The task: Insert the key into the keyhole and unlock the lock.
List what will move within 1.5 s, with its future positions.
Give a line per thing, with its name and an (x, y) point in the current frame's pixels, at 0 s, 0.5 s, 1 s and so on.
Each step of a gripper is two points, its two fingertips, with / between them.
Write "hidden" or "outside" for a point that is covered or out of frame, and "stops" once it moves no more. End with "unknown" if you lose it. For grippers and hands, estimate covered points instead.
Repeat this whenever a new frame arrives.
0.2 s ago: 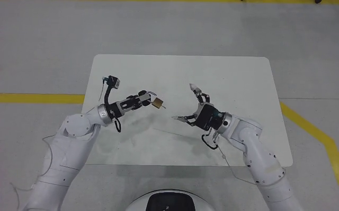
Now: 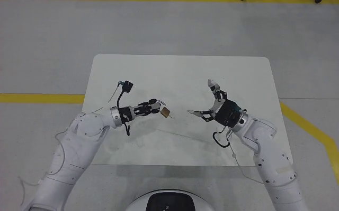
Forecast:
brass padlock: (164, 110) (174, 118) (171, 119) (170, 120)
small silver key: (170, 117) (177, 124) stops
robot's left gripper: (160, 105)/(160, 105) (173, 112)/(173, 112) (164, 114)/(174, 114) (144, 99)/(165, 106)

